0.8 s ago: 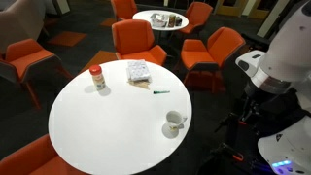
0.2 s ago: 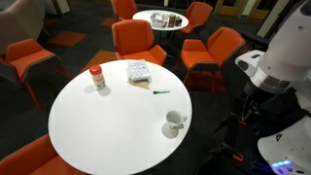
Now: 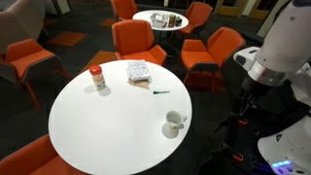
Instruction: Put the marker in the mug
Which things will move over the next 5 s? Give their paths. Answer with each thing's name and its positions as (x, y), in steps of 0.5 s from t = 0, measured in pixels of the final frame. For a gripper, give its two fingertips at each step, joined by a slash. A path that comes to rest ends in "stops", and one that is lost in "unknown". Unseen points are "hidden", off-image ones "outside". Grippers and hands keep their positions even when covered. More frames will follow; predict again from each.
gripper: (240, 96)/(239, 116) (220, 71)/(221, 85) (197, 65)/(201, 77) (182, 70)/(185, 80) (180, 70)/(183, 80) (176, 73)/(179, 83) (166, 77)/(170, 86) (160, 81)/(164, 90) (159, 86)/(162, 94) (157, 89)/(159, 94) (157, 92)/(157, 92)

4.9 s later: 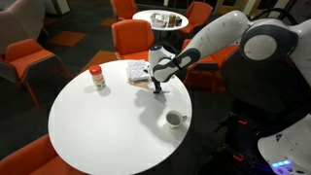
green marker: (161, 92) (160, 95) (159, 97) (158, 100) (166, 102) (175, 105) (180, 108) (177, 111) (174, 114) (173, 116) (172, 119)
gripper: (157, 91)/(158, 92) (156, 92)/(156, 92) (152, 92)/(152, 92) (155, 101)/(155, 101) (162, 102)/(162, 102) (173, 103)/(174, 103) (183, 108)/(183, 108) (177, 113)/(177, 113) (174, 114)/(175, 114) (173, 114)/(174, 114) (166, 114)/(177, 112)

